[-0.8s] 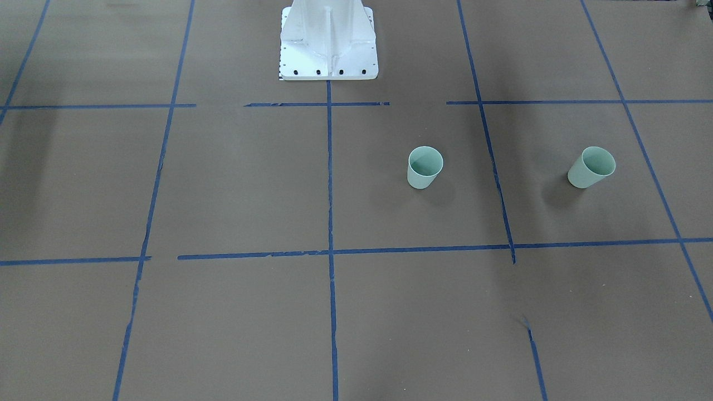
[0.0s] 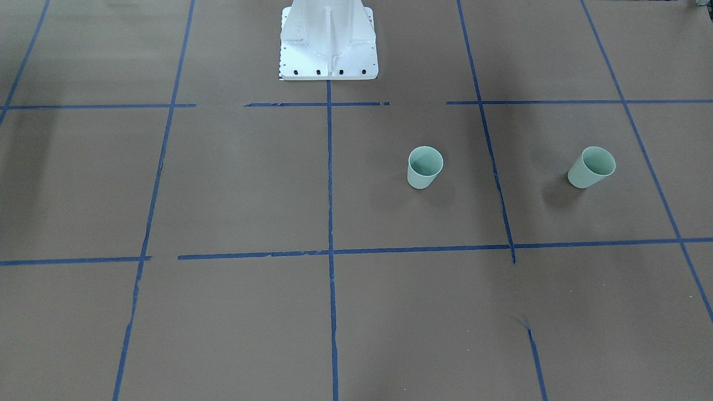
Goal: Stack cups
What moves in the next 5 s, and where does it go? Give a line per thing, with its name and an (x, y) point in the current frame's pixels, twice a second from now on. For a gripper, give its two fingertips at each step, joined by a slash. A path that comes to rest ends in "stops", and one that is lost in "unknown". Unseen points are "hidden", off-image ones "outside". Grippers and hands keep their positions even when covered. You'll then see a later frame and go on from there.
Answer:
mint green cup: (592, 167) (592, 167) (592, 167) (592, 167) (590, 166) (583, 159) (558, 153) (489, 150) (440, 149) (431, 153) (427, 163)
robot's left gripper: outside outside/(690, 138) (655, 160)/(621, 158) (633, 164)/(602, 163) (610, 166)/(603, 166) (603, 164)/(602, 164) (587, 152)/(585, 152) (506, 149)/(505, 149) (452, 144)/(451, 145) (450, 145)/(446, 146) (463, 139)/(436, 147)

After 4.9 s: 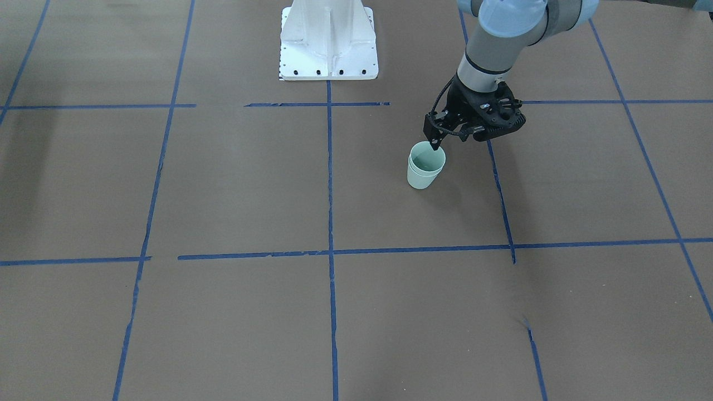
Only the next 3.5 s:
robot's left gripper: (458, 141)/(437, 148) (519, 146)/(479, 151) (678, 149)/(629, 146) outside outside stops

